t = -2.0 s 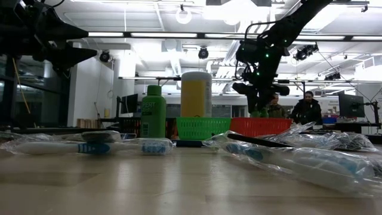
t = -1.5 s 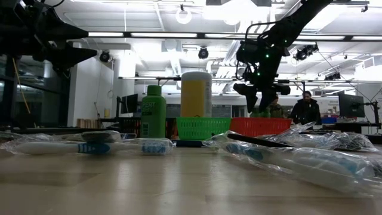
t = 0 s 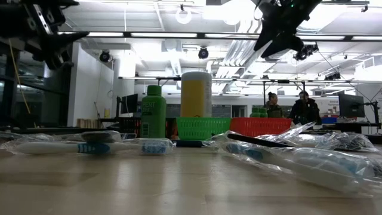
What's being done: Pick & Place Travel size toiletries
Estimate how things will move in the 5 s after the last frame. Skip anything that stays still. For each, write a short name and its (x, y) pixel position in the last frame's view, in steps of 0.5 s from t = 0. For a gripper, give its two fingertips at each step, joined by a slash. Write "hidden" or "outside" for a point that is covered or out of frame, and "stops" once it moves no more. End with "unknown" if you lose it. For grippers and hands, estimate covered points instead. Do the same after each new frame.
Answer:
robot's left gripper: (87, 33)/(76, 4) (49, 26)/outside outside outside outside outside outside outside outside outside outside
robot's right gripper: (255, 51)/(261, 57) (261, 45)/(266, 54) (268, 43)/(271, 52) (270, 44)/(270, 52) (277, 44)/(275, 53) stops

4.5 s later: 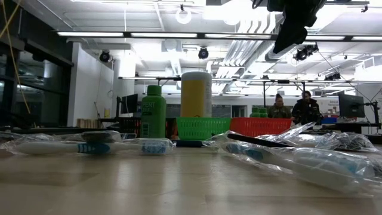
small green shampoo bottle: hidden hidden (51, 67) (82, 52) (113, 37) (143, 23) (157, 17) (170, 12) (180, 8) (183, 8) (186, 9)
robot's left gripper: outside outside (65, 81)/(64, 74) (145, 30)/(145, 23) (157, 33)/(158, 27) (154, 36)/(155, 30) (162, 29)/(163, 23) (170, 20)/(171, 13) (192, 12)/(193, 6) (191, 14)/(193, 8) (190, 20)/outside
robot's right gripper: (276, 46)/(275, 53) (276, 46)/(275, 52) (238, 5)/(235, 17) outside outside/(165, 1) outside/(156, 13) outside/(153, 16) outside/(153, 13) outside/(168, 6) outside outside

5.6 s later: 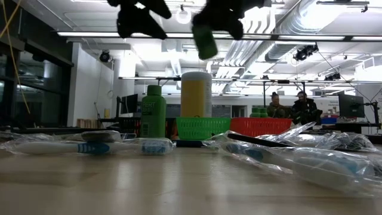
small green shampoo bottle: (204, 37) (242, 52) (242, 81) (241, 98) (241, 107) (242, 112) (242, 114) (242, 116) (241, 117) hidden hidden
robot's left gripper: (167, 37)/(172, 18) (134, 46)/(138, 35) (118, 56)/(124, 47) (115, 55)/(124, 47) (112, 55)/(121, 49) stops
robot's right gripper: (196, 24)/(199, 30) (235, 46)/(238, 47) (240, 73)/(244, 74) (236, 95)/(240, 96) (238, 97)/(242, 99) (237, 106)/(242, 107) (239, 107)/(244, 108) (239, 108)/(245, 109) (236, 108)/(243, 109) (231, 99)/(237, 100) (229, 92)/(235, 94)

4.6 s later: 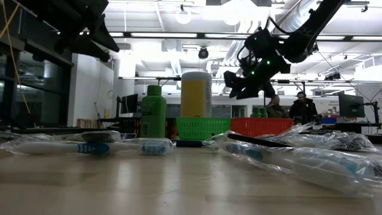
robot's left gripper: (110, 55)/(120, 48) (110, 56)/(120, 48) (110, 56)/(120, 48) (110, 56)/(120, 48) (110, 59)/(120, 50) (110, 60)/(120, 50) (111, 62)/(120, 53) (113, 63)/(121, 54) (118, 73)/(127, 66) (127, 84)/(133, 81) (123, 99)/(128, 97)
robot's right gripper: (231, 96)/(237, 98) (228, 92)/(234, 94) (225, 87)/(231, 90) (226, 75)/(231, 77) (228, 73)/(231, 76) (229, 64)/(231, 68) (232, 61)/(234, 64) (232, 62)/(234, 66) (233, 64)/(235, 67) stops

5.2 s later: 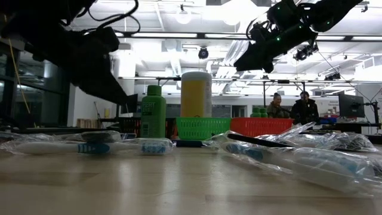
robot's left gripper: (127, 101)/(129, 98) (125, 110)/(119, 112) (133, 120)/(128, 122) (134, 119)/(130, 119) (136, 124)/(128, 126) (140, 123)/(132, 126) (143, 129)/(134, 133) (145, 130)/(137, 133) (149, 136)/(142, 141) (160, 136)/(157, 139) (163, 132)/(160, 133)
robot's right gripper: (234, 66)/(236, 69) (233, 64)/(235, 69) (235, 54)/(237, 58) (237, 56)/(239, 60) (237, 54)/(238, 58) (244, 50)/(246, 55) (248, 47)/(249, 53) (246, 43)/(247, 49) stops

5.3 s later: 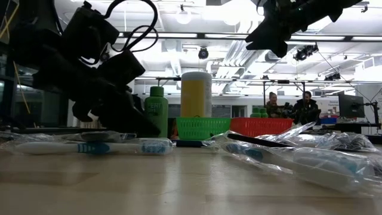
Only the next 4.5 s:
small green shampoo bottle: (156, 116) (156, 116) (163, 103) (175, 82) (187, 60) (193, 49) (194, 48) (195, 50) (198, 54) (211, 69)
robot's left gripper: (164, 130)/(161, 132) (170, 140)/(168, 142) (168, 142)/(167, 143) (178, 101)/(178, 101) (191, 81)/(192, 82) (200, 66)/(200, 66) (200, 66)/(201, 66) (200, 66)/(201, 66) (198, 67)/(201, 67) (178, 70)/(180, 74)
robot's right gripper: (245, 42)/(246, 48) (245, 42)/(247, 49) (246, 44)/(247, 50) (239, 35)/(240, 42) (218, 29)/(216, 41) (199, 29)/(197, 38) (190, 30)/(188, 39) (189, 33)/(189, 36) (191, 41)/(191, 45) (206, 58)/(207, 61)

